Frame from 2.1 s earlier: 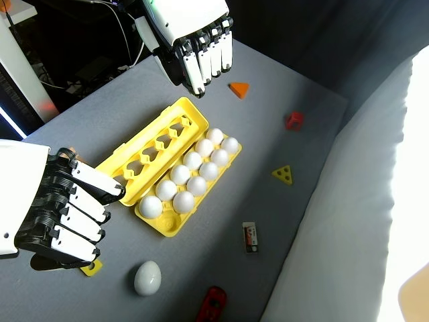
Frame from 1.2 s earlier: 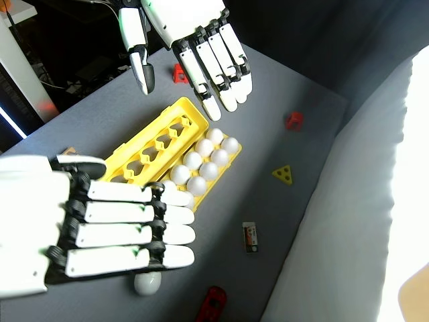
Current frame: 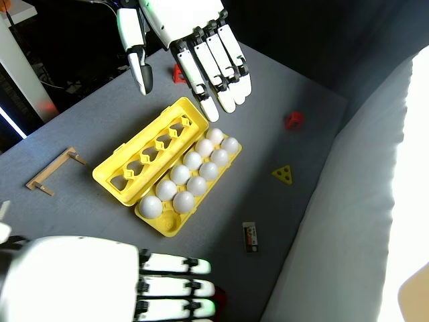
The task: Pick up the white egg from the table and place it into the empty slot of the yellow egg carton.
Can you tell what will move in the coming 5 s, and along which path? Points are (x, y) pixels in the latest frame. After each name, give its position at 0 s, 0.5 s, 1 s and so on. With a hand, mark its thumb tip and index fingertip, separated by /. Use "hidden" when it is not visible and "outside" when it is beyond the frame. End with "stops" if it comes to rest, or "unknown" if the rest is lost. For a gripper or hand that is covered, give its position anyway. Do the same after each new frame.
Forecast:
left robot hand: (129, 262)/(210, 267) (139, 250)/(190, 250) (143, 251)/(191, 250) (141, 254)/(188, 255) (140, 259)/(187, 260) (139, 265)/(183, 265) (140, 267)/(172, 268) (141, 266)/(167, 268) (142, 242)/(170, 244) (145, 208)/(175, 212) (151, 201)/(178, 209)

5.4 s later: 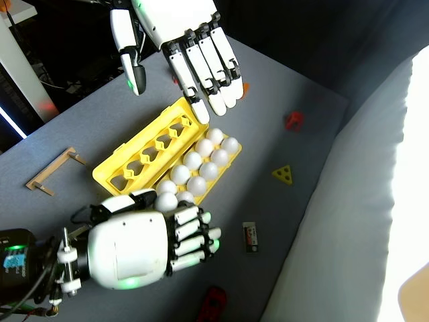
white egg: (166, 204) (168, 209) (171, 214) (173, 217) (171, 211) (171, 209) (173, 208) (174, 206) (170, 216) (169, 219) (169, 219)
left robot hand: (156, 195)/(181, 207) (159, 198)/(184, 211) (163, 202)/(188, 216) (165, 203)/(190, 219) (163, 197)/(186, 211) (164, 195)/(187, 209) (166, 194)/(188, 208) (167, 193)/(191, 205) (165, 188)/(202, 203) (155, 199)/(208, 222) (137, 206)/(183, 226)
right robot hand: (139, 95)/(204, 123) (139, 95)/(205, 123) (139, 95)/(205, 123) (139, 95)/(205, 123) (139, 95)/(205, 123) (139, 95)/(205, 123) (139, 95)/(206, 123) (139, 95)/(205, 123) (138, 94)/(204, 123) (137, 94)/(203, 124) (142, 93)/(195, 116)

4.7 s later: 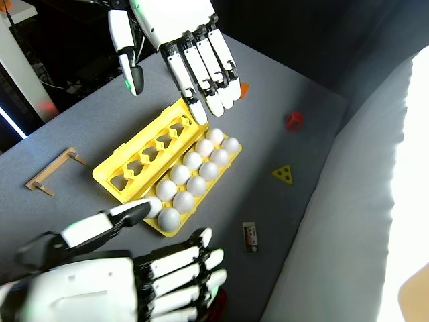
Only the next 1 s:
left robot hand: (150, 206)/(208, 231) (128, 205)/(165, 222) (105, 205)/(123, 214)
right robot hand: (137, 95)/(202, 124) (145, 92)/(191, 111) (153, 88)/(179, 97)

